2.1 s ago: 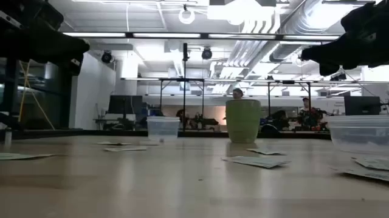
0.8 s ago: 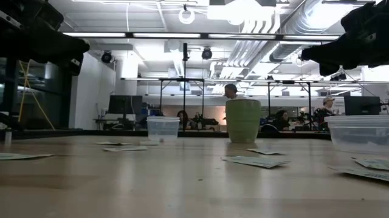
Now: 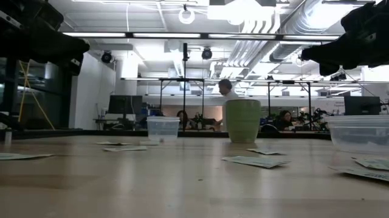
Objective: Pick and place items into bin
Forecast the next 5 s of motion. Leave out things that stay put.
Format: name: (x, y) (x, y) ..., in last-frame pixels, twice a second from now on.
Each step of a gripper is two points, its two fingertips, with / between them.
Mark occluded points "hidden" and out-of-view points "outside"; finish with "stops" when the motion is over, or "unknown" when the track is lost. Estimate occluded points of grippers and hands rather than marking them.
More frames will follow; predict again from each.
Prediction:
robot's left gripper: (90, 50)/(84, 45) (90, 50)/(84, 45) (90, 50)/(84, 45) (90, 49)/(84, 44) (90, 50)/(84, 44) (94, 49)/(88, 44) (102, 51)/(100, 47) stops
robot's right gripper: (302, 54)/(302, 54) (302, 54)/(302, 54) (302, 54)/(302, 54) (302, 54)/(302, 54) (302, 54)/(302, 54) (302, 43)/(302, 43) (301, 29)/(300, 31) (295, 11)/(290, 18) (279, 6)/(273, 12) outside/(271, 2) (268, 22)/(262, 22)

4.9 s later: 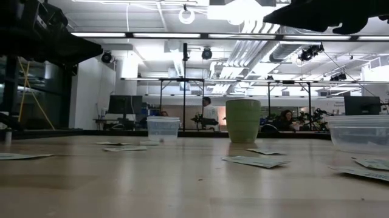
small white sachet: (265, 152) (265, 152) (265, 152) (265, 152) (265, 152) (265, 152) (265, 152) (267, 149) (272, 147) (276, 142) (290, 124)
robot's right gripper: (269, 18)/(263, 18) (257, 45)/(249, 44) (253, 59)/(244, 61) (257, 94)/(243, 91) (269, 129)/(251, 125) (273, 148)/(252, 140) (274, 159)/(254, 152) (272, 159)/(260, 155) (273, 163)/(267, 162) (270, 150)/(269, 150) (281, 125)/(280, 125)

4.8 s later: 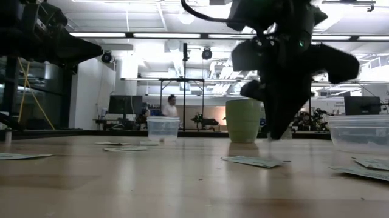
small white sachet: (280, 134) (305, 109) (330, 81) (343, 91) (356, 101) (366, 113) (365, 131) (365, 142) (365, 142) (365, 142) hidden
robot's right gripper: (272, 137)/(271, 137) (301, 113)/(301, 113) (323, 86)/(323, 86) (344, 94)/(344, 94) (364, 114)/(363, 114) (358, 113)/(355, 113) (312, 67)/(307, 73) (314, 81)/(300, 87) (362, 133)/(346, 138) (365, 141)/(349, 144) (381, 165)/(362, 165)

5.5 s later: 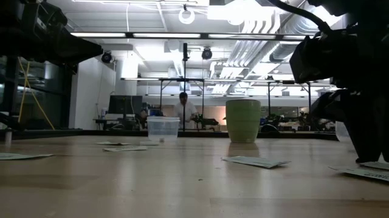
white sachet with green print: (379, 165) (380, 165) (380, 165) (380, 165) (381, 164) (385, 162) (377, 135) (371, 95) (367, 99) (353, 109) (355, 110)
clear plastic bin: (371, 129) (364, 134) stops
robot's right gripper: outside/(385, 189) (375, 161)/(353, 161) (368, 147)/(334, 147) outside/(362, 154) outside/(375, 172) outside outside (367, 89)/(366, 89) (363, 95)/(362, 95) (352, 107)/(346, 105) (363, 106)/(349, 104)

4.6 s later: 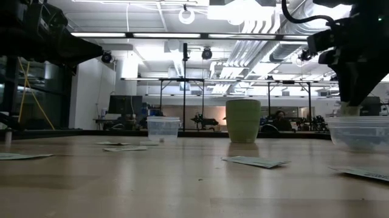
white sachet with green print: (350, 111) (357, 110) (365, 108) (355, 107) (357, 107) (354, 123) (352, 134) stops
robot's right gripper: (352, 106)/(344, 104) (366, 106)/(351, 104) (376, 100)/(358, 101) (366, 97)/(351, 98) (373, 99)/(350, 98) outside/(369, 104) outside/(378, 101) outside outside outside outside

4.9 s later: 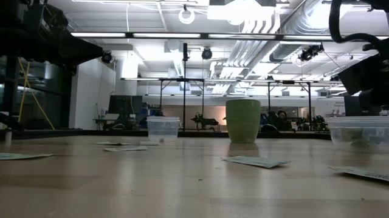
small pale sachet: hidden hidden (370, 98) (368, 113) (366, 128) (365, 140) stops
white sachet with bold lettering: (365, 174) (365, 174) (365, 174) (365, 174) (365, 174) (365, 174) (365, 174) (365, 174) (368, 174) (374, 176) hidden
robot's right gripper: outside outside (373, 98)/(372, 98) (350, 102)/(350, 101) (357, 109)/(354, 108) (350, 106)/(339, 102) (276, 39)/(261, 53) (351, 107)/(308, 115) outside/(342, 185) outside outside

